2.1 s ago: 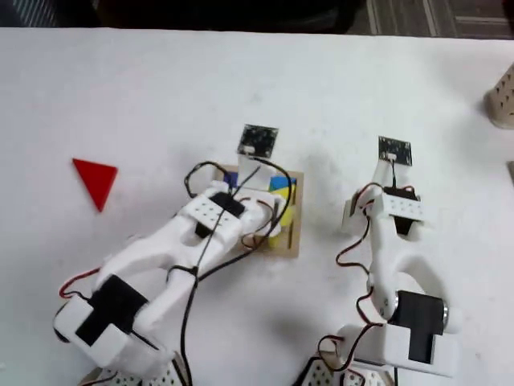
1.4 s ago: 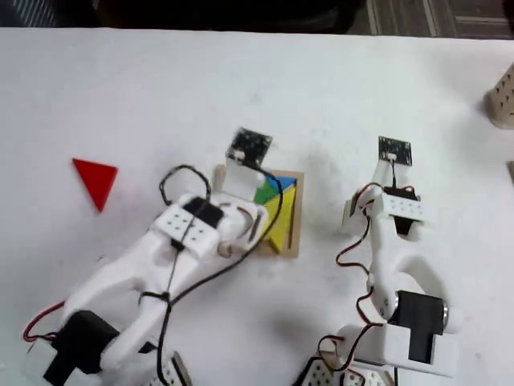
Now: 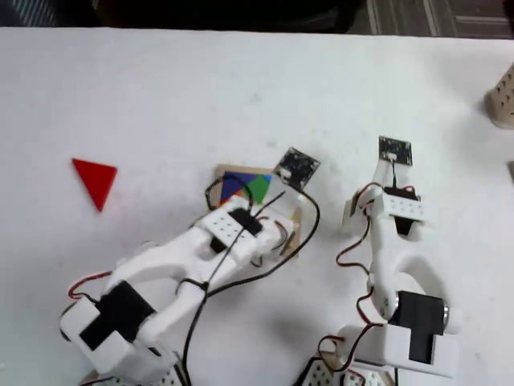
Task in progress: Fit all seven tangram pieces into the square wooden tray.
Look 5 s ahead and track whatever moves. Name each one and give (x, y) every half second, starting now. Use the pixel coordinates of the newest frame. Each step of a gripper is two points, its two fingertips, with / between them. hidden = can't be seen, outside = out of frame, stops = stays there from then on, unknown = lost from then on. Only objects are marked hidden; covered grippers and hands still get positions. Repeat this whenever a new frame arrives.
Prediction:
red triangle tangram piece: (96, 180) (96, 180) (96, 180) (96, 180) (96, 180) (95, 177) (93, 174) (91, 173) (91, 172) (87, 173) (80, 171)
left gripper: (262, 219)/(275, 228) (186, 213)/(205, 215) (111, 207)/(135, 203) (84, 199)/(115, 193) (82, 179)/(118, 172) (83, 171)/(121, 165) (81, 168)/(121, 163) (79, 166)/(123, 161) (77, 164)/(122, 154) (73, 165)/(116, 157) (67, 166)/(106, 160)

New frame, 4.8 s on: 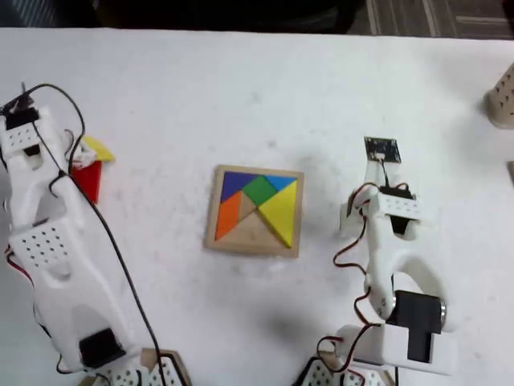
red triangle tangram piece: (85, 173) (72, 169) (59, 166) (59, 170) (59, 173) (61, 177) (76, 190) (76, 190) (83, 192) (86, 193) (101, 197)
left gripper: (71, 166)/(113, 158) (60, 165)/(96, 162) (50, 164)/(79, 166) (44, 162)/(63, 156) (44, 166)/(59, 159) (50, 170)/(67, 165) (49, 172)/(66, 169) (51, 175)/(64, 173) (59, 179)/(74, 175) (63, 180)/(79, 176) (82, 182)/(97, 178)

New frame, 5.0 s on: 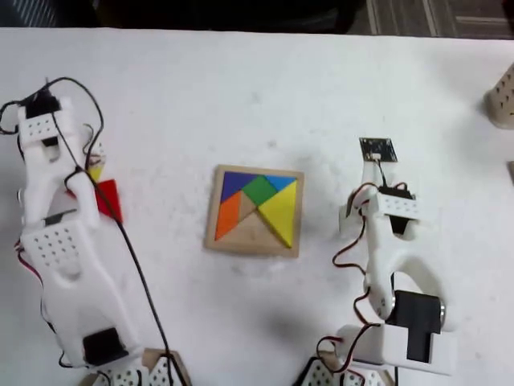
red triangle tangram piece: (101, 197) (112, 205) (121, 210) (121, 211) (121, 211) (137, 209) (153, 207) (164, 206) stops
left gripper: (82, 182)/(97, 178) (94, 202)/(109, 201) (103, 211)/(117, 214) (103, 212)/(116, 213) (90, 209)/(105, 209) (113, 199)/(131, 200) (136, 189)/(156, 191) (151, 185)/(176, 189) (154, 192)/(187, 200) (152, 194)/(186, 213) (149, 195)/(184, 224)

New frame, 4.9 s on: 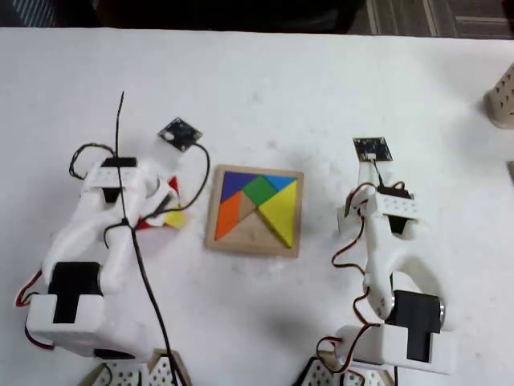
red triangle tangram piece: (163, 207) (163, 208) (159, 209) (153, 211) (153, 211) (153, 211) (153, 211) (153, 211) (149, 206) (150, 191) (151, 191)
left gripper: (149, 195)/(183, 223) (149, 194)/(188, 227) (149, 188)/(189, 217) (147, 188)/(176, 213) (133, 194)/(158, 229) (133, 198)/(157, 235) (136, 200)/(162, 239) (136, 201)/(162, 241) (133, 197)/(159, 236) (131, 183)/(154, 211) (132, 180)/(154, 213)

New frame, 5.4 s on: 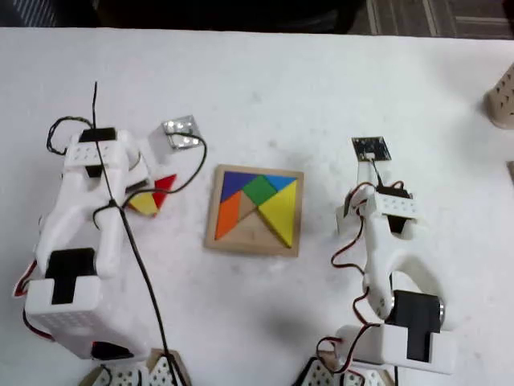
red triangle tangram piece: (152, 191) (147, 189) (138, 184) (141, 179) (143, 179) (143, 179) (134, 187) (115, 188) (107, 186) (107, 186) (109, 190)
left gripper: (133, 178)/(154, 215) (135, 180)/(159, 221) (133, 176)/(150, 206) (131, 168)/(156, 188) (127, 166)/(155, 196) (126, 167)/(155, 204) (126, 167)/(152, 202) (106, 167)/(125, 203) (89, 171)/(101, 209) (86, 177)/(97, 214) (91, 180)/(107, 217)

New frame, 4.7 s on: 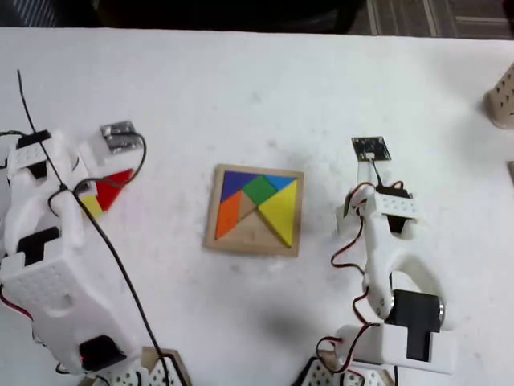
red triangle tangram piece: (107, 186) (111, 193) (117, 203) (114, 201) (113, 199) (117, 199) (121, 198) (123, 198) (126, 200) (130, 210) (138, 242)
left gripper: (86, 179)/(99, 216) (94, 181)/(112, 219) (106, 182)/(148, 209) (99, 182)/(138, 197) (98, 182)/(135, 189) (103, 182)/(142, 188) (109, 182)/(148, 187) (111, 181)/(147, 187) (114, 181)/(145, 188) (119, 189)/(149, 199) (128, 218)/(160, 229)

